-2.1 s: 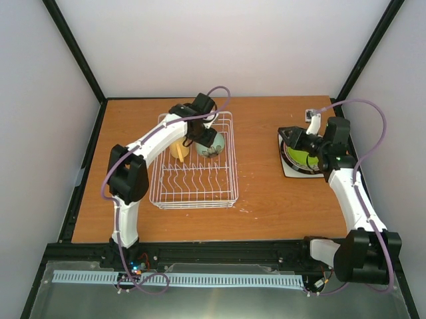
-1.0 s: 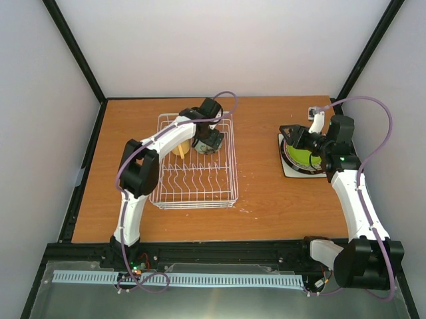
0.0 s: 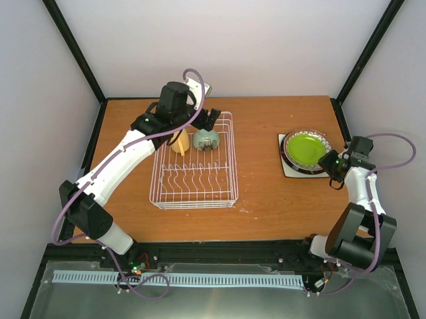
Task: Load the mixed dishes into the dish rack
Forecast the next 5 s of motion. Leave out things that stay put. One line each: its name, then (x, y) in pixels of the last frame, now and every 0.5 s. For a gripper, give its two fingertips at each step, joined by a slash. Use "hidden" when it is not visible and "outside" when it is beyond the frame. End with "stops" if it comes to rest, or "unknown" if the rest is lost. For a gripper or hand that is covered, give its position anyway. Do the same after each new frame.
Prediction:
lime green plate: (306, 150) (306, 150) (306, 150) (306, 150) (303, 146) (298, 140) (282, 130) (265, 129) (249, 127) (237, 125) (235, 123)
robot's left gripper: (197, 100)/(220, 113) (195, 103)/(219, 115) (194, 103)/(217, 114) (193, 103)/(216, 114) (192, 102)/(216, 114) (191, 106)/(214, 117) (199, 117)/(217, 125) (217, 129)/(229, 135) (227, 127)/(236, 134) (233, 129)/(236, 131) (230, 123)/(231, 123)
robot's right gripper: (320, 160)/(327, 167) (318, 159)/(325, 166) (319, 158)/(325, 165) (317, 156)/(323, 163) (313, 159)/(315, 161) (314, 153)/(314, 153) (298, 140)/(298, 140) (282, 133)/(282, 134) (266, 135)/(266, 135) (252, 134)/(253, 134) (250, 130)/(254, 132)

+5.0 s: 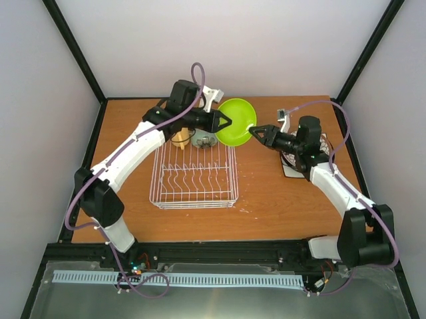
lime green plate: (235, 122) (210, 149) (213, 163) (217, 175) stops
robot's left gripper: (230, 123)/(231, 123) (204, 149)/(206, 149) (205, 175)/(207, 175) (211, 176)/(213, 176) (202, 178)/(226, 178) (207, 151)/(234, 151) (179, 112)/(201, 112) (191, 111)/(210, 114) (189, 110)/(207, 114) stops
robot's right gripper: (251, 129)/(255, 132) (281, 140)/(289, 144) (282, 148)/(290, 151) (282, 150)/(290, 153) (281, 150)/(290, 153) (293, 150)/(301, 155) (315, 163)/(320, 171) (323, 155)/(328, 163) (322, 162)/(327, 170) (320, 161)/(325, 169) (317, 162)/(319, 164)

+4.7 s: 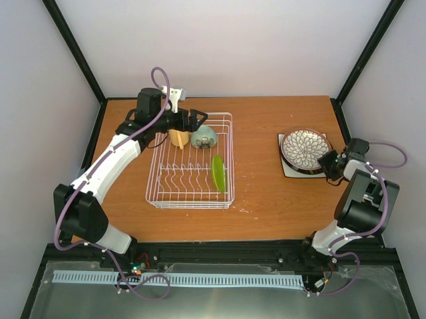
flower-patterned plate: (306, 150) (302, 142) (297, 134) (293, 122) (258, 120) (248, 114) (243, 111) (232, 119) (201, 135) (175, 157) (173, 157)
robot's left gripper: (188, 113)/(207, 116) (188, 113)/(206, 116) (190, 114)/(208, 117) (203, 117)/(214, 120) (228, 123)/(234, 126) (230, 120)/(237, 121) (223, 119)/(224, 119) (217, 117)/(219, 117) (156, 131)/(158, 132) (152, 159)/(154, 159) (153, 156)/(154, 156)
robot's right gripper: (318, 160)/(322, 167) (318, 156)/(318, 157) (309, 158)/(310, 159) (303, 139)/(303, 140) (269, 133)/(268, 134) (259, 126)/(259, 127) (257, 126)/(258, 127) (245, 129)/(249, 132) (258, 136)/(264, 139) (261, 140)/(267, 143) (261, 141)/(266, 144)

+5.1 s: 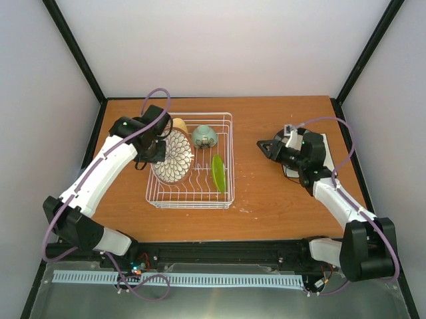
pale green bowl: (204, 137) (204, 137) (204, 137) (204, 137) (204, 137) (204, 136) (204, 136) (204, 136) (204, 134) (205, 128) (204, 125)
lime green plate: (218, 173) (218, 173) (218, 173) (218, 173) (218, 173) (218, 173) (218, 173) (218, 173) (219, 169) (221, 162) (222, 158)
flower-patterned plate: (172, 156) (183, 69) (170, 117) (163, 130) (163, 135) (165, 138) (166, 140) (167, 141) (170, 143) (178, 150) (180, 138)
white wire dish rack: (192, 161) (192, 161) (192, 161) (192, 161) (192, 161) (192, 160) (192, 159) (192, 159) (193, 157) (194, 152) (196, 148)
yellow mug: (179, 133) (179, 133) (179, 133) hidden (179, 133) hidden hidden hidden hidden (179, 124) hidden
robot's left gripper: (151, 156)/(152, 156) (154, 84)/(156, 84) (143, 128)/(144, 128) (138, 139)/(140, 139) (139, 143)/(140, 143) (140, 145)/(142, 145) (142, 146)/(144, 146) (143, 148)/(145, 147) (147, 149)/(148, 148) (156, 153)/(157, 153) (155, 142)/(157, 142)
robot's right gripper: (257, 143)/(262, 145) (233, 147)/(240, 145) (222, 144)/(230, 142) (203, 132)/(210, 130) (194, 124)/(201, 122) (194, 111)/(200, 109) (199, 110)/(204, 109) (202, 120)/(206, 118) (195, 121)/(200, 120) (201, 117)/(206, 116) (204, 110)/(214, 108)

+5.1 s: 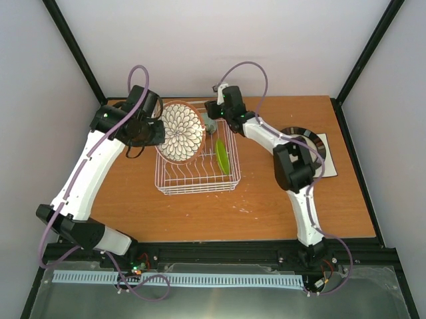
flower-patterned plate: (180, 132) (185, 126) (193, 125) (200, 124) (205, 120) (212, 117) (216, 119) (213, 125) (212, 132) (210, 138) (209, 144)
robot's left gripper: (155, 138)/(157, 137) (158, 126)/(160, 126) (168, 129)/(169, 129) (180, 132)/(181, 132) (180, 124)/(182, 124) (173, 122)/(185, 122) (154, 111)/(182, 110) (100, 91)/(134, 83) (96, 111)/(126, 102) (100, 112)/(129, 103) (102, 113)/(131, 105)
robot's right gripper: (205, 104)/(216, 102) (221, 109)/(234, 102) (198, 159)/(207, 144) (192, 146)/(197, 137) (196, 131)/(197, 130) (203, 133)/(204, 131) (200, 139)/(202, 137) (205, 136)/(208, 133) (207, 133)/(210, 131) (205, 136)/(208, 135) (200, 142)/(203, 142)

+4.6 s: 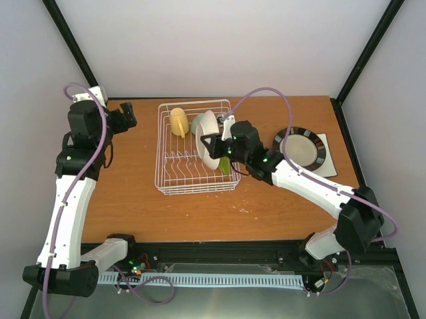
flower-patterned plate: (208, 140) (209, 146) (210, 150) (208, 148) (210, 149) (206, 151) stops
robot's left gripper: (101, 112)/(130, 104) (102, 114)/(131, 106) (103, 116)/(131, 108) (103, 116)/(132, 108) (104, 116)/(132, 108) (104, 115)/(132, 108) (104, 116)/(132, 109) (104, 116)/(132, 109) (110, 109)/(138, 103) (126, 111)/(151, 106) (129, 112)/(154, 109)
robot's right gripper: (202, 137)/(205, 136) (200, 143)/(203, 142) (202, 146)/(205, 145) (199, 143)/(202, 143) (199, 145)/(207, 143) (193, 148)/(202, 145) (196, 153)/(206, 147) (196, 146)/(210, 138) (260, 114)/(281, 115) (302, 146)/(315, 156) (312, 157)/(320, 169)

